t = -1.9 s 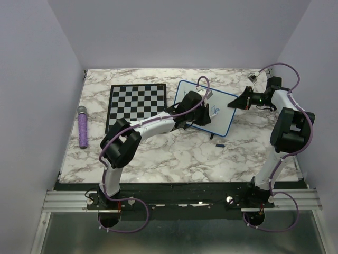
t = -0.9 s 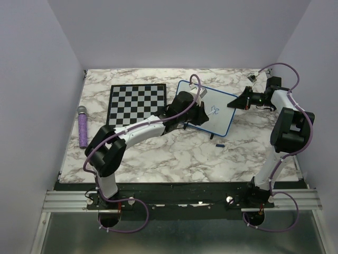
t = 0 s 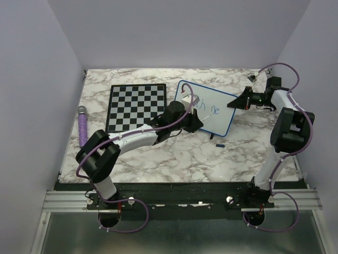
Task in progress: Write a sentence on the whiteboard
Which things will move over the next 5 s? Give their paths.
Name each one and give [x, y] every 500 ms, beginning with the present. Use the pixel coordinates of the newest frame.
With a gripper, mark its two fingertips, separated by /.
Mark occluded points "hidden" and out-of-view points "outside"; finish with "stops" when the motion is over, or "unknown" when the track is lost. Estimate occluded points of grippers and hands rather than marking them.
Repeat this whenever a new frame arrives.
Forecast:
white marker pen: [202, 121] [203, 120] [212, 114] [212, 115] [213, 115] [213, 116] [214, 116] [215, 116] [216, 116] [214, 118] [214, 118]
robot's left gripper: [202, 124]/[203, 124] [204, 124]/[204, 124] [212, 118]/[213, 118] [212, 119]/[213, 119] [214, 118]/[214, 118] [213, 118]/[214, 118] [213, 120]/[213, 121] [212, 123]/[213, 124] [216, 118]/[216, 118] [213, 122]/[213, 122] [213, 122]/[214, 122]

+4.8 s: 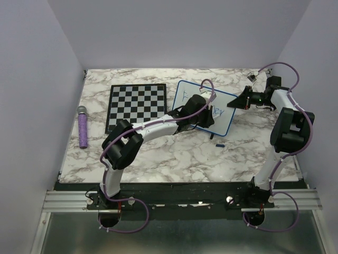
robot's left gripper: [213, 122]/[213, 122] [215, 120]/[215, 120] [216, 121]/[216, 122] [218, 119]/[219, 119] stops

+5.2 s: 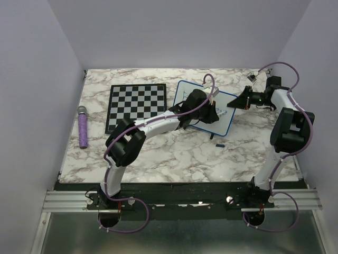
robot's left gripper: [218, 118]/[218, 118] [218, 119]/[218, 119] [218, 119]/[218, 119] [217, 118]/[218, 119] [216, 118]/[216, 119] [214, 119]/[215, 119] [214, 120]/[214, 120] [213, 121]/[213, 122] stops

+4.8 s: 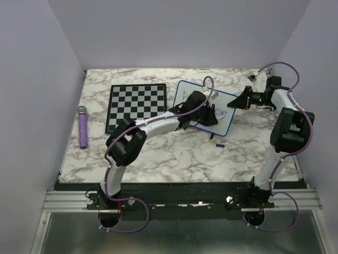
white marker pen: [217, 119] [212, 121] [208, 123] [204, 125] [206, 125] [209, 126] [213, 127] [220, 120] [220, 118] stops
robot's left gripper: [216, 122]/[216, 122] [214, 116]/[214, 116] [206, 124]/[206, 124] [205, 129]/[205, 129] [208, 128]/[208, 128] [209, 129]/[209, 129] [212, 131]/[213, 131] [222, 122]/[223, 122] stops

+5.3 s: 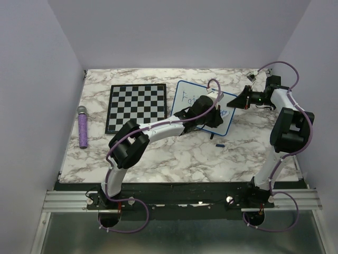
white marker pen: [221, 117] [220, 122] [220, 122] [219, 121] [219, 121] [218, 120] [198, 121] [171, 117] [162, 117] [164, 119] [165, 117]
robot's left gripper: [221, 120]/[221, 121] [219, 125]/[220, 125] [219, 126]/[219, 126] [220, 123]/[220, 123] [221, 122]/[222, 122] [223, 120]/[224, 120] [201, 126]/[201, 126] [160, 114]/[161, 114] [165, 119]/[165, 119] [166, 121]/[167, 121] [167, 120]/[168, 120]

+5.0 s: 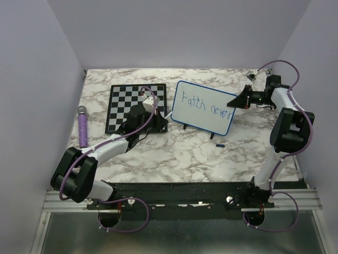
white marker pen: [165, 117] [166, 118] [166, 119] [166, 120] [170, 120] [174, 119] [177, 116] [177, 117] [179, 114] stops
robot's left gripper: [167, 120]/[168, 121] [167, 121]/[168, 121] [168, 121]/[168, 121] [168, 122]/[169, 122] [172, 125]/[172, 125] [176, 120]/[177, 120] [179, 119]/[179, 120] [178, 120]/[178, 120] [180, 117]/[181, 117] stops

